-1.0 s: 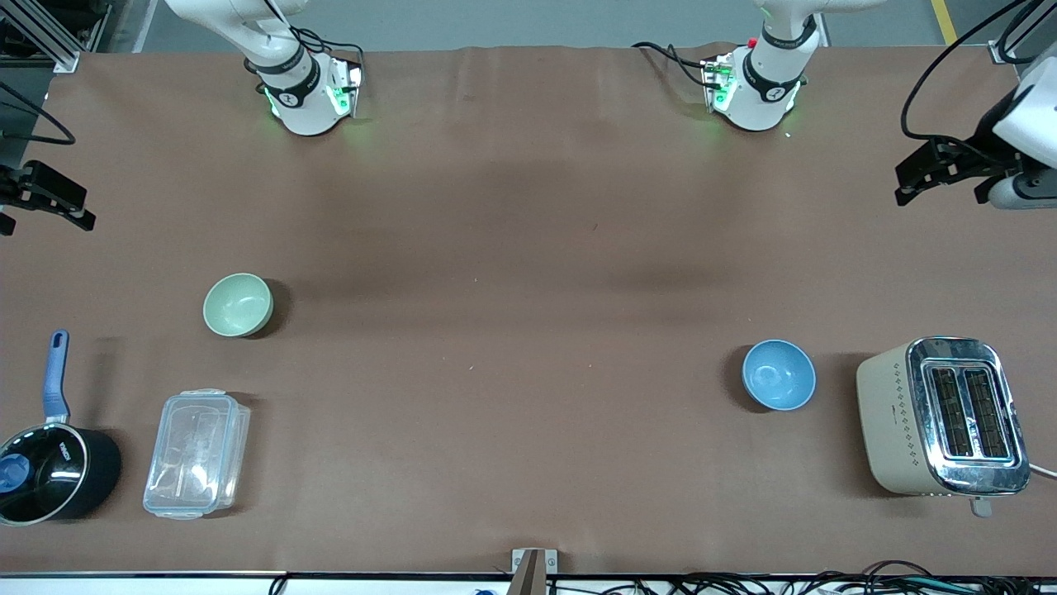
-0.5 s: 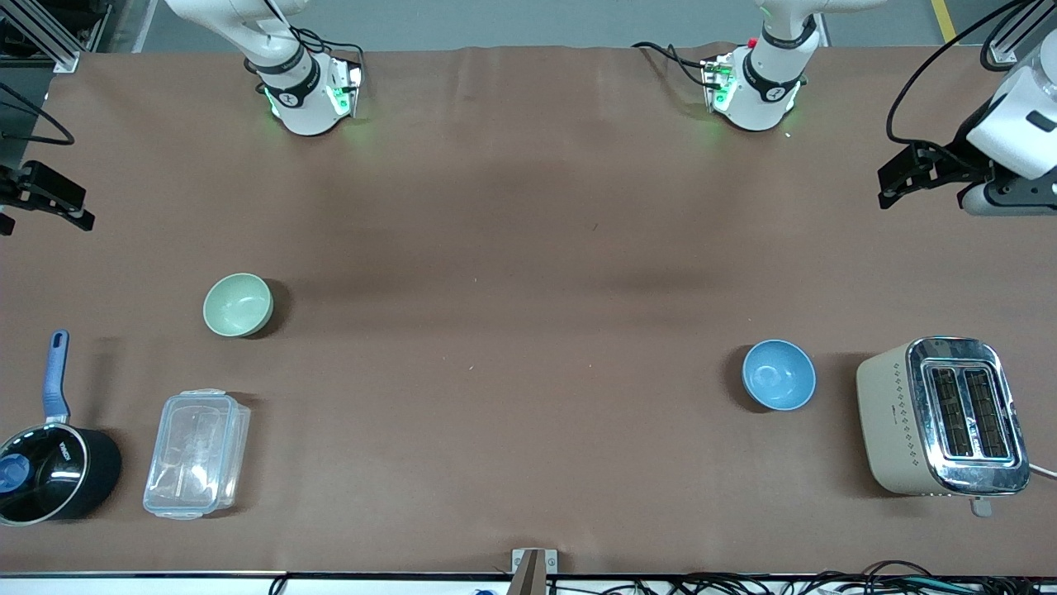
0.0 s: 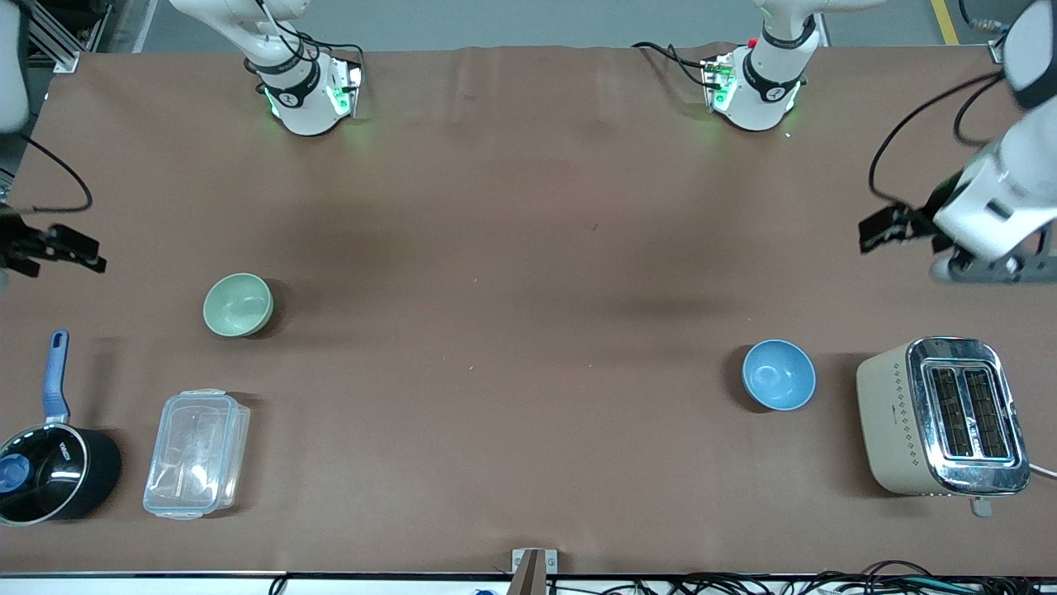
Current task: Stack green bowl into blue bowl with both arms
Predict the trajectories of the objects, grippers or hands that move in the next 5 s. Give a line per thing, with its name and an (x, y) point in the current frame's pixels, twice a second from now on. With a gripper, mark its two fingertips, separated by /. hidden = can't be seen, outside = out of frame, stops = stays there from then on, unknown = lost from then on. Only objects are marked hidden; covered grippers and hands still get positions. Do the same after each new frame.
green bowl: (238, 306) (238, 306) (238, 306) (238, 306) (237, 306) (227, 321) (220, 335) (235, 331) (260, 326) (321, 318) (405, 297)
blue bowl: (778, 375) (778, 375) (778, 375) (778, 375) (778, 375) (775, 374) (732, 375) (613, 339) (560, 310) (539, 314) (535, 316)
robot's left gripper: (864, 246)/(930, 246) (828, 312)/(886, 312) (813, 330)/(867, 330) (791, 341)/(841, 340) (794, 361)/(835, 360) (793, 368)/(807, 367) (766, 375)/(769, 375) (645, 339)/(647, 339) (590, 308)/(592, 308) (560, 311)/(564, 311) (579, 348)/(613, 345)
robot's right gripper: (39, 270)/(101, 266) (146, 306)/(190, 304) (188, 323)/(229, 321) (190, 322)/(220, 319) (205, 320)/(217, 319) (204, 322)/(207, 322) (192, 342)/(194, 342) (202, 340)/(205, 340) (229, 330)/(232, 330) (285, 319)/(287, 319) (369, 291)/(372, 292)

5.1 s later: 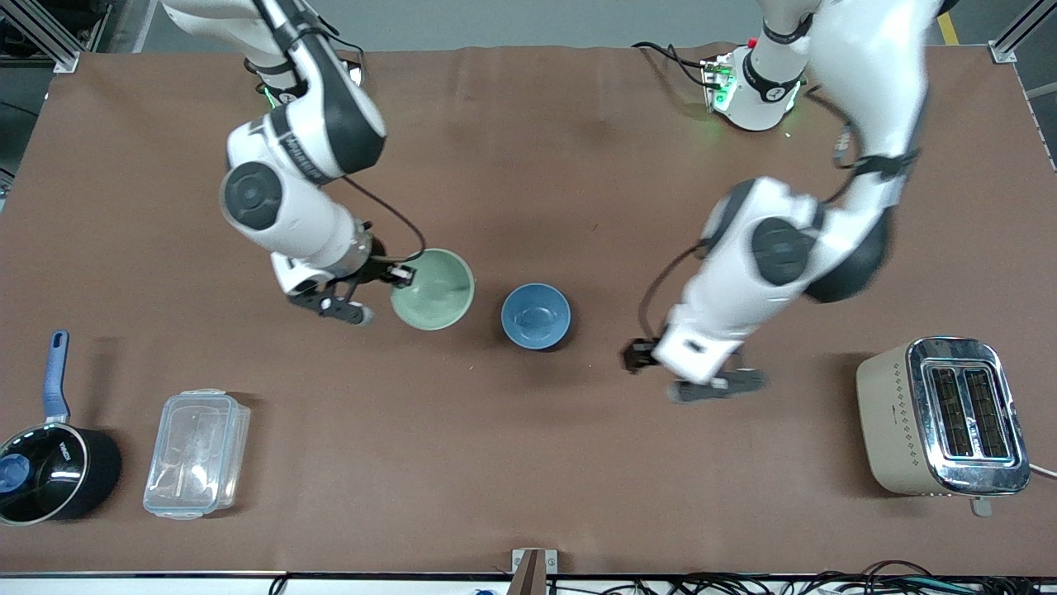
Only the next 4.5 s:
green bowl: (433, 289) (489, 290) (531, 295) (536, 304) (537, 308) stops
robot's left gripper: (634, 367)/(681, 360) (852, 348)/(913, 339) (912, 278)/(981, 269) (927, 234)/(1001, 225) (927, 219)/(999, 210) stops
robot's right gripper: (398, 281)/(401, 282) (482, 269)/(484, 270) (501, 287)/(503, 288) (509, 291)/(511, 292) (510, 293)/(512, 294) (507, 294)/(511, 297) (502, 292)/(516, 301) (438, 298)/(479, 319) (305, 304)/(356, 314) (128, 281)/(185, 281)

